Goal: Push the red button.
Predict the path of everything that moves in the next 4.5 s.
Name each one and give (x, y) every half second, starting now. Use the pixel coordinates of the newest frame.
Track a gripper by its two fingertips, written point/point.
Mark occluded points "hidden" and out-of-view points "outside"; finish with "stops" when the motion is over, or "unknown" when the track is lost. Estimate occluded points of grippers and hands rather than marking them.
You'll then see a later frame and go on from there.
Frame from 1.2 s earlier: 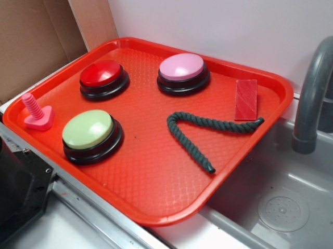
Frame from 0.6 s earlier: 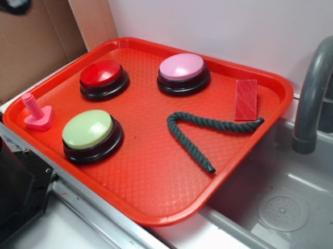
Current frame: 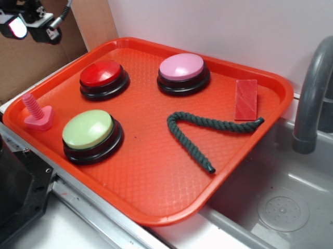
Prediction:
robot's right gripper: (26, 35)/(53, 40) (21, 37)/(48, 41) (66, 40)/(87, 48) (91, 34)/(119, 43) (100, 63)/(134, 62) (96, 73)/(129, 65) (90, 67)/(123, 61) (74, 43)/(103, 40) (78, 37)/(105, 34) (84, 32)/(110, 30)

